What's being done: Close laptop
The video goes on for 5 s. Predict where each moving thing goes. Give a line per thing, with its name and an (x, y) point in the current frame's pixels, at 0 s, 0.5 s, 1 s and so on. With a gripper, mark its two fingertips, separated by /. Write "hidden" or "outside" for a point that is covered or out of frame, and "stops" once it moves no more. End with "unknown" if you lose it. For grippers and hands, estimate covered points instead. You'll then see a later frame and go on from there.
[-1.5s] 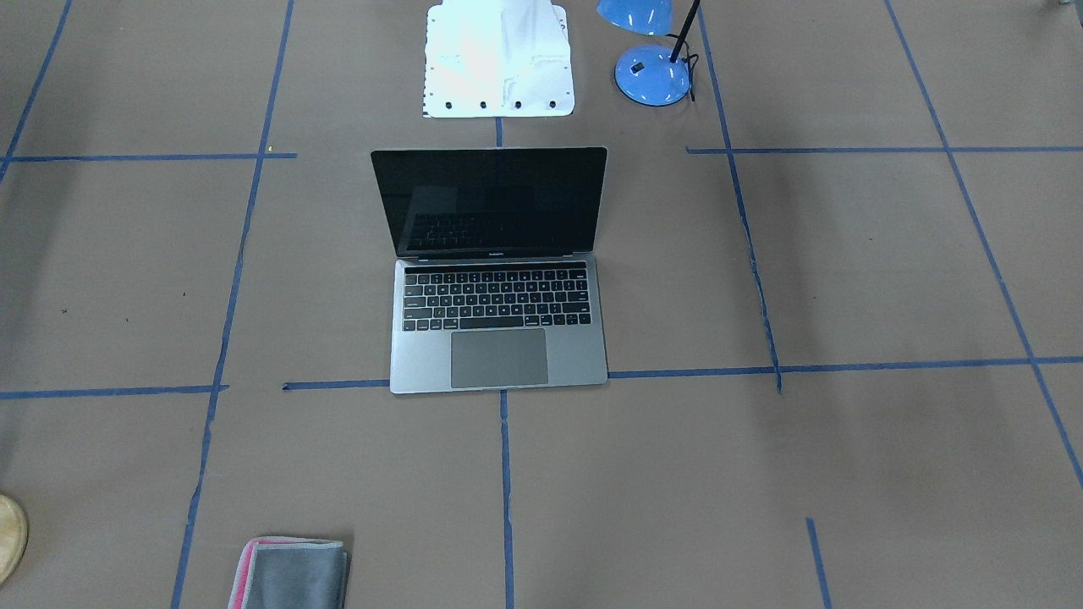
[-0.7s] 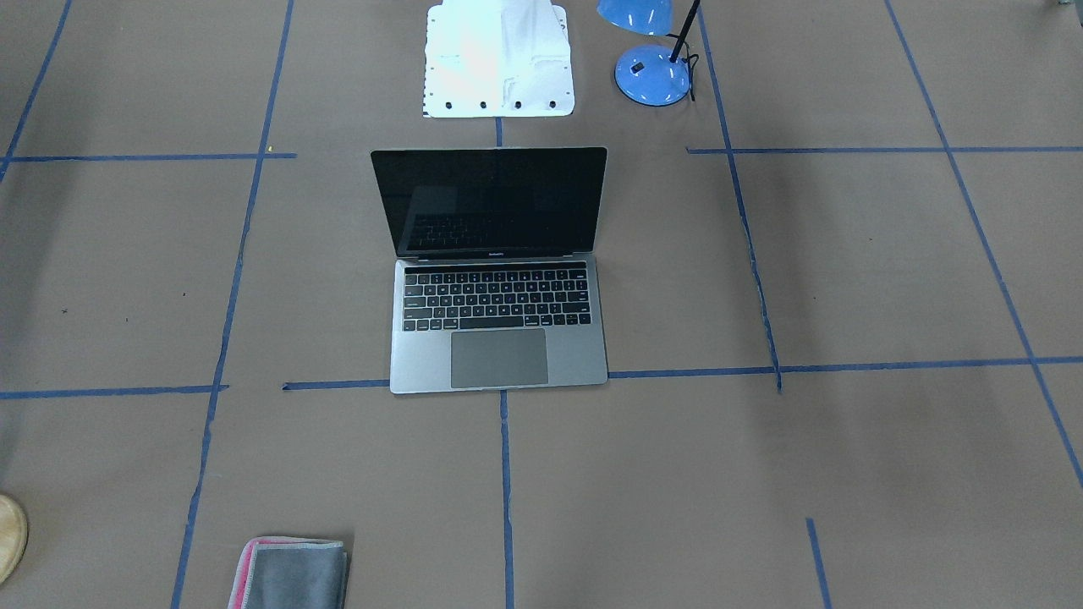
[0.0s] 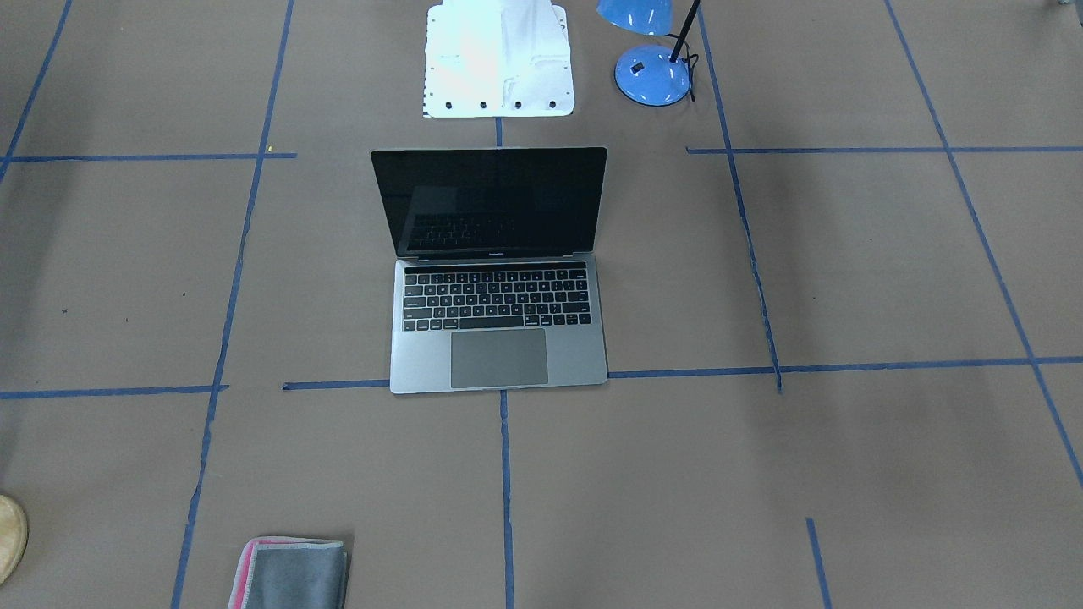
robot's left gripper: outside outside outside outside (1027, 167)/(963, 170) (867, 136)/(804, 137) (713, 87)/(653, 84) (603, 62)/(587, 60) (564, 61)/(563, 61) (540, 105)/(539, 105) (538, 130)/(538, 130)
robot's right gripper: outside outside outside outside outside outside (76, 164)/(36, 175) (228, 137)/(225, 139) (359, 129)/(359, 129) (424, 144)/(424, 144) (424, 169)/(424, 169)

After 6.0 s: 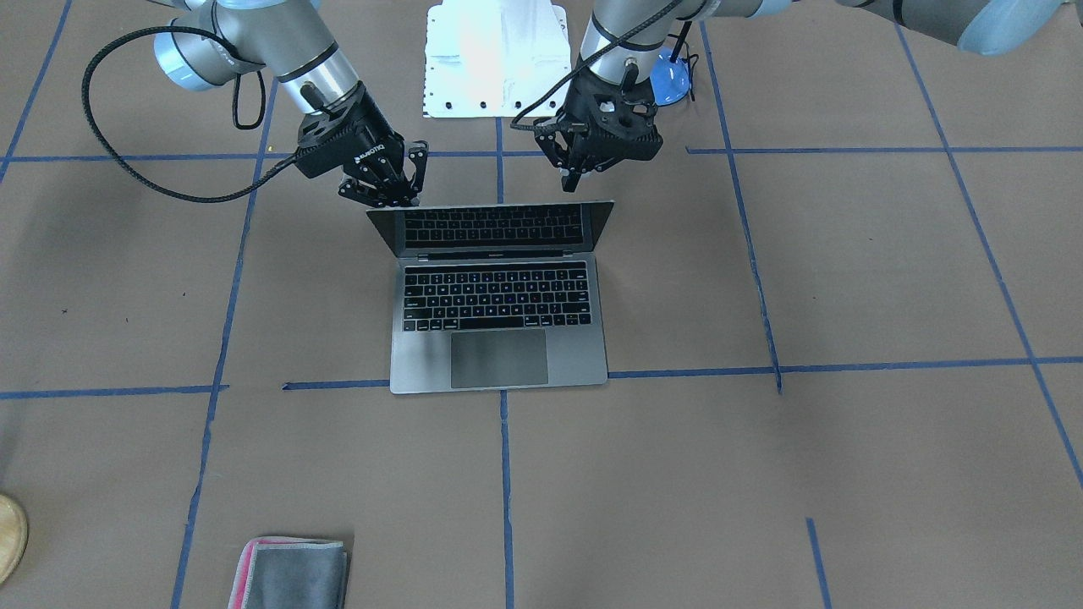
silver laptop: (496, 298) (497, 315) stops
robot's left gripper: (563, 196)/(562, 196) (566, 247)/(565, 246) (573, 286)/(572, 286) (571, 318)/(571, 318) (571, 350)/(571, 350) (575, 360)/(574, 360) (578, 360)/(577, 360) (587, 361)/(584, 362) (722, 354)/(671, 358) (931, 332)/(863, 334) outside/(1067, 275)
robot's right gripper: (423, 224)/(423, 224) (419, 258)/(419, 258) (429, 298)/(429, 298) (430, 327)/(430, 327) (410, 345)/(410, 345) (396, 349)/(396, 349) (386, 350)/(386, 350) (378, 351)/(377, 351) (309, 347)/(263, 357) (146, 323)/(70, 340) outside

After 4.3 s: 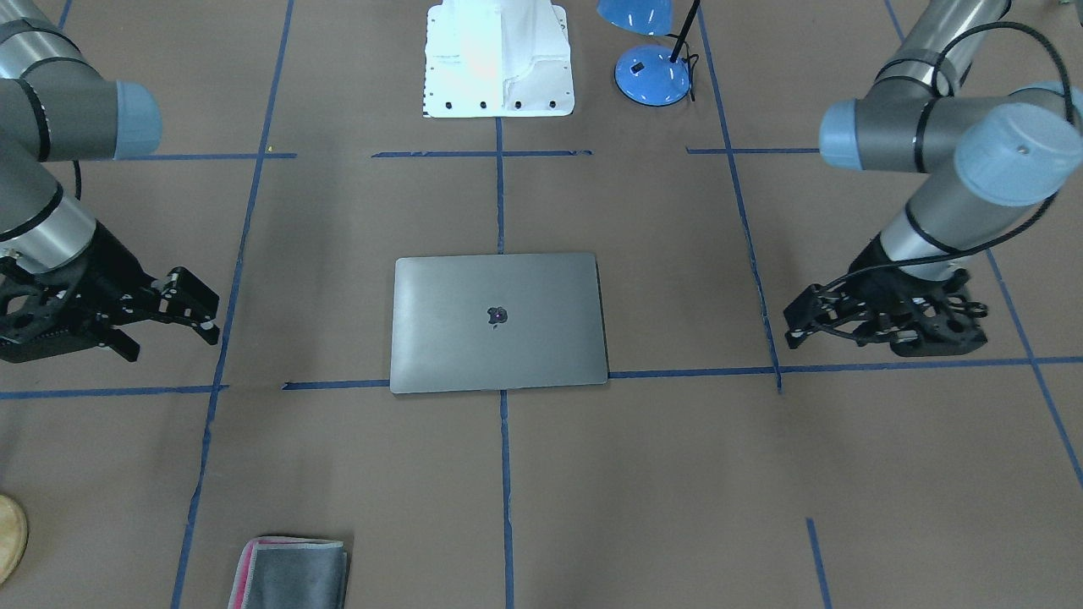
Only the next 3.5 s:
robot's left gripper: (847, 347)/(784, 349) (1065, 300)/(988, 301) outside outside outside stops
robot's right gripper: (226, 337)/(157, 352) (11, 295)/outside outside outside outside outside stops

